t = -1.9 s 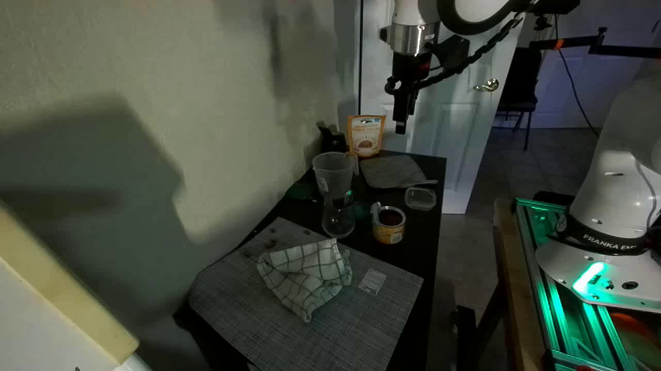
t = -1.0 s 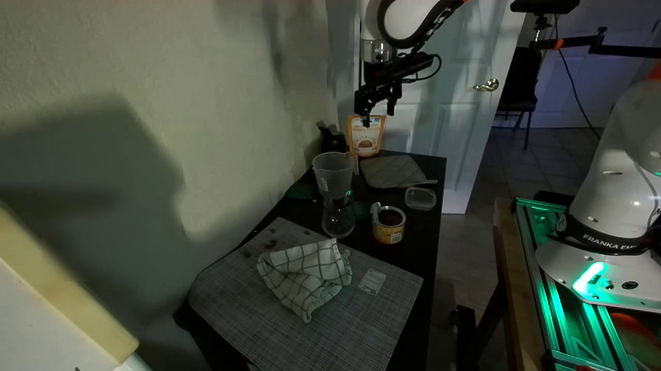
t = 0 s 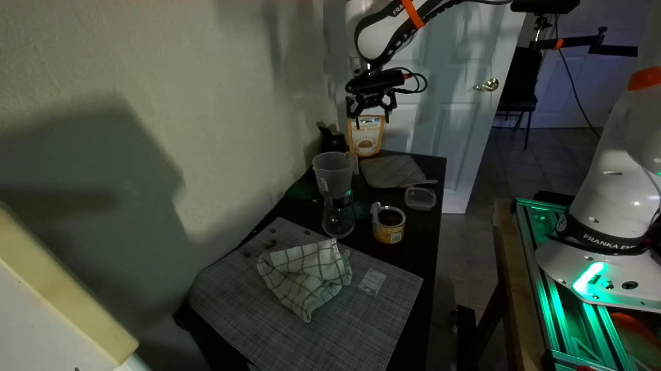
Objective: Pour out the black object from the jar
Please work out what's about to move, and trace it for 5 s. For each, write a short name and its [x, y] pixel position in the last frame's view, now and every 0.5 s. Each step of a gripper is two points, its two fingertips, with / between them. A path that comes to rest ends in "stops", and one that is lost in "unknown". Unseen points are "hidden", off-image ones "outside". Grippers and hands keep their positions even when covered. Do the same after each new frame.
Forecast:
gripper: [386, 121]/[360, 127] [392, 129]/[366, 133] [392, 131]/[365, 134] [375, 144]/[348, 145] [366, 148]/[342, 147] [363, 153]/[340, 151] [354, 160]/[335, 154] [344, 160]/[338, 156] [342, 157]/[341, 157] [358, 145]/[348, 143] [372, 136]/[348, 136]

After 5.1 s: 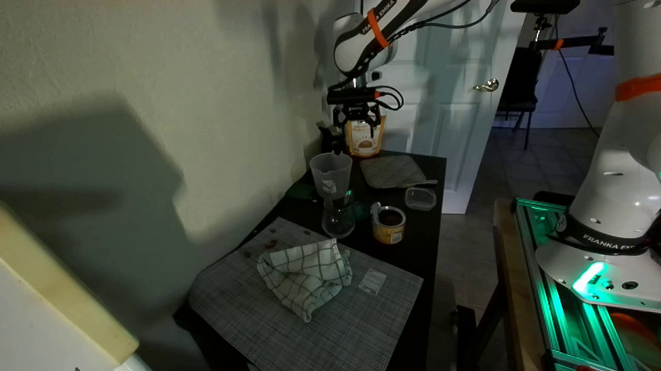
clear plastic measuring jug: [332, 175] [332, 175] [332, 175] [332, 175] [332, 174] [344, 154] [366, 117] [376, 100] [378, 99] hidden hidden
small black object: [333, 191] [333, 191] [333, 191] [333, 191] [333, 190] [344, 169] [364, 130] [375, 110] [380, 109] hidden hidden
gripper: [372, 136]/[347, 137] [361, 142]/[336, 143] [352, 147]/[328, 148] [348, 153]/[329, 154] [342, 156]/[332, 157] [351, 138]/[342, 138] [377, 89]/[366, 91] [388, 67]/[377, 69] [388, 68]/[377, 69] [392, 57]/[381, 59] [377, 44]/[366, 49]

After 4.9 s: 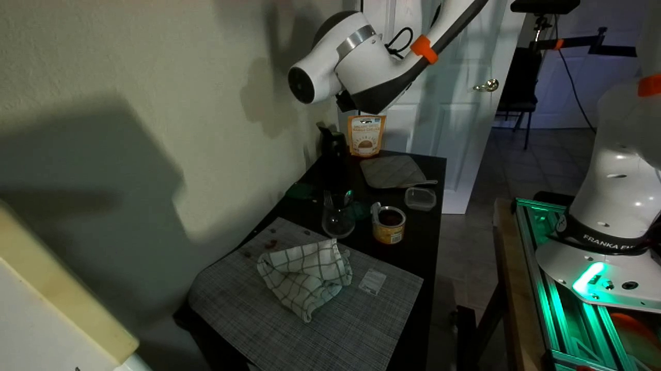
clear plastic measuring jug: hidden [374, 57] [376, 51] [397, 72] [421, 82] [445, 63] [419, 82] [396, 104] [390, 120] [388, 127] [388, 137]
gripper: [384, 48]/[373, 52] [361, 29]/[351, 36] [365, 26]/[355, 32] [398, 35]/[387, 40] [427, 47]/[416, 51] [448, 31]/[438, 32] [434, 42]/[424, 43] [401, 79]/[391, 80] [394, 90]/[385, 94] [394, 90]/[385, 94] [395, 116]/[385, 118]

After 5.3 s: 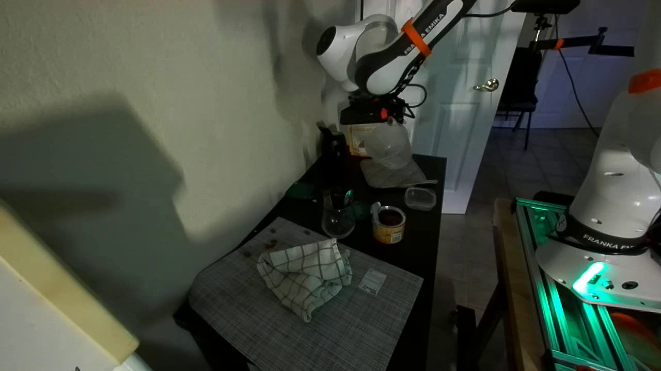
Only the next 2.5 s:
clear plastic measuring jug: [388, 144] [388, 143] [377, 147] [359, 146] [345, 151] [343, 164]
gripper: [400, 121]/[391, 122] [411, 123]/[403, 122] [399, 131]/[392, 130] [384, 134]/[380, 131] [368, 142]/[366, 139] [363, 154]/[361, 150]

